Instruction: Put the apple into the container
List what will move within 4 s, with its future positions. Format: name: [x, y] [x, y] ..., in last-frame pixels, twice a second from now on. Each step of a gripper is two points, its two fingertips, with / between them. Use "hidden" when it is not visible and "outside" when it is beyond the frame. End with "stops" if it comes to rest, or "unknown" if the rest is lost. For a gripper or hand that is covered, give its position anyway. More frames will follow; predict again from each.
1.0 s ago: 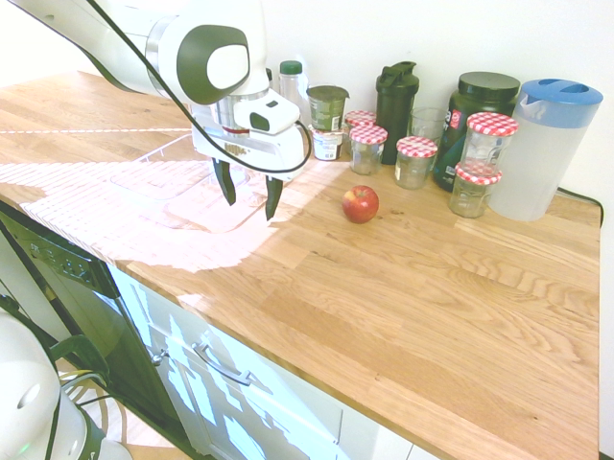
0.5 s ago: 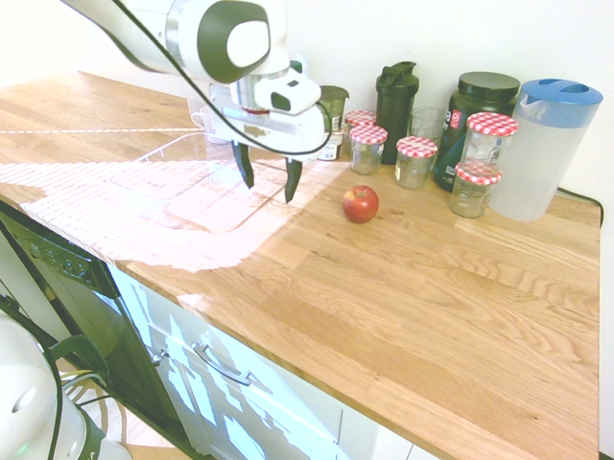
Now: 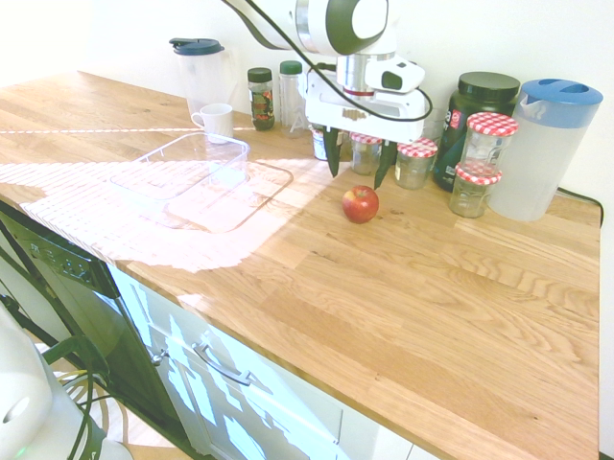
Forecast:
red apple: [361, 204] [361, 204] [360, 204] [352, 192] [318, 139] [237, 148] [179, 166] [182, 176] [185, 175]
gripper: [378, 185]/[339, 173] [384, 203]/[345, 191] [381, 214]/[343, 202] [375, 213]/[345, 203] [333, 135]/[302, 129] [217, 132]/[187, 129] [197, 169]/[168, 166] [200, 183]/[172, 180] [208, 168]/[173, 164]

